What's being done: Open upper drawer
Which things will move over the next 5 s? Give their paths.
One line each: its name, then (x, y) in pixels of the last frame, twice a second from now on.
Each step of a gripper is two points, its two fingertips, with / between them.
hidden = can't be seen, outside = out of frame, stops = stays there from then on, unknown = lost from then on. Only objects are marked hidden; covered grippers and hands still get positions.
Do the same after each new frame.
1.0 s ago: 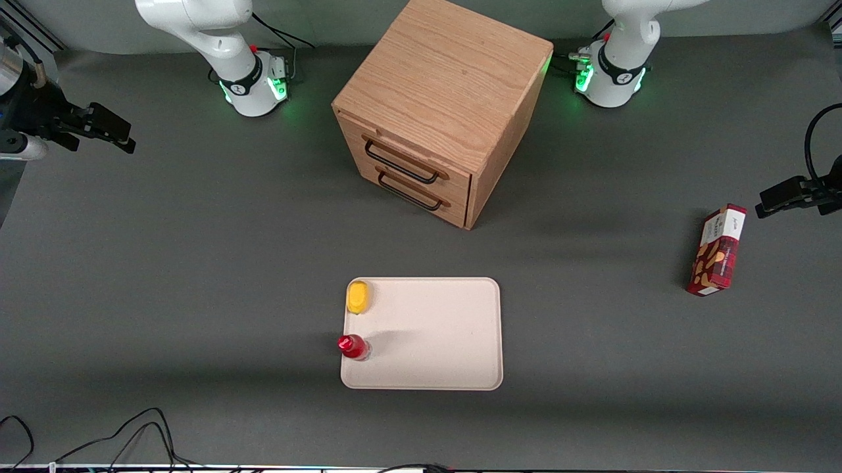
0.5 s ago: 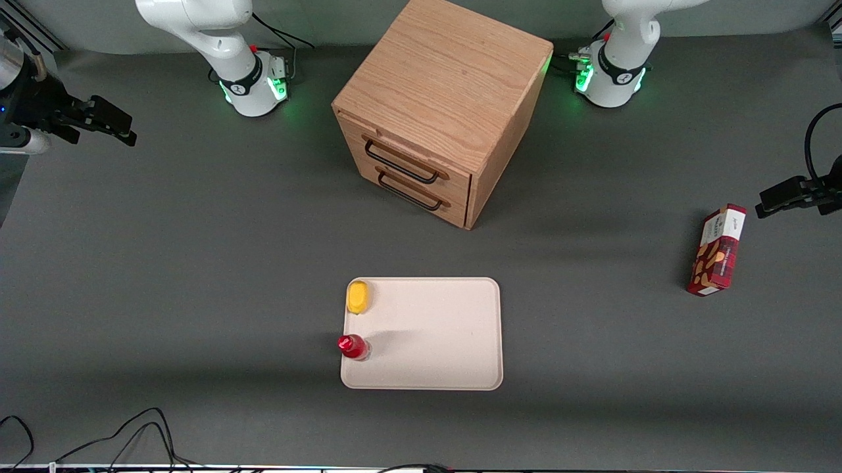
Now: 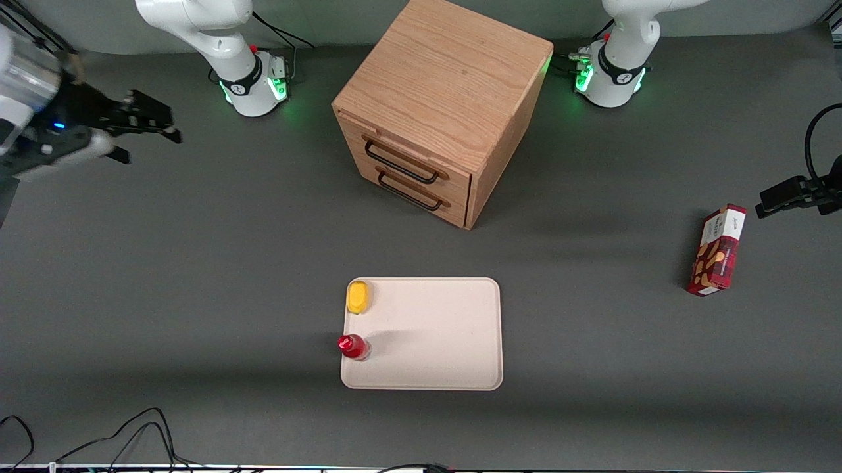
upper wooden drawer with black handle: (428, 117) (428, 117) (428, 117) (428, 117) (428, 117) (428, 117) (417, 134) (403, 158) (391, 178) (384, 188) (384, 188)
gripper: (131, 158)/(178, 139) (266, 179)/(293, 140) (347, 197)/(363, 157) (374, 196)/(389, 159) (382, 194)/(398, 158) (384, 198)/(400, 163) (377, 218)/(394, 184) (356, 243)/(375, 210) (341, 260)/(360, 228) (328, 272)/(348, 240) (323, 280)/(344, 248)

